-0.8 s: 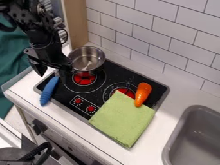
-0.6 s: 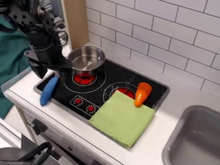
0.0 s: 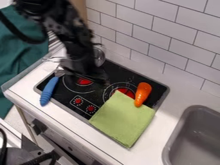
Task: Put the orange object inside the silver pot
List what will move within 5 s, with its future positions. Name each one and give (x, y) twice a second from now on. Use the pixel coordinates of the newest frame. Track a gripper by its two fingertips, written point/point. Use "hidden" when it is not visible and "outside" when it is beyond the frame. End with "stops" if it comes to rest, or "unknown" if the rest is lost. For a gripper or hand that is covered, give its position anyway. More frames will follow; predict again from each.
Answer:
black robot gripper: (71, 87)/(98, 97) (110, 98)/(138, 107) (122, 93)/(149, 103) (129, 92)/(152, 100) (133, 92)/(148, 97) (136, 92)/(145, 95) (135, 93)/(145, 96) (126, 94)/(149, 103) (126, 94)/(150, 104) (129, 95)/(149, 103) (132, 96)/(148, 101)

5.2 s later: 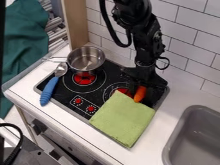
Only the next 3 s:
orange toy carrot: (141, 92) (123, 76) (105, 60) (90, 49) (88, 55) (89, 56) (89, 56)
silver pot: (86, 61) (87, 62) (87, 62) (90, 62) (94, 60) stops
black robot gripper: (133, 96)/(148, 101) (115, 81)/(130, 84) (98, 66)/(112, 67) (83, 55)/(97, 55) (78, 60)/(95, 59) (71, 57)/(95, 58) (70, 58)/(95, 59)

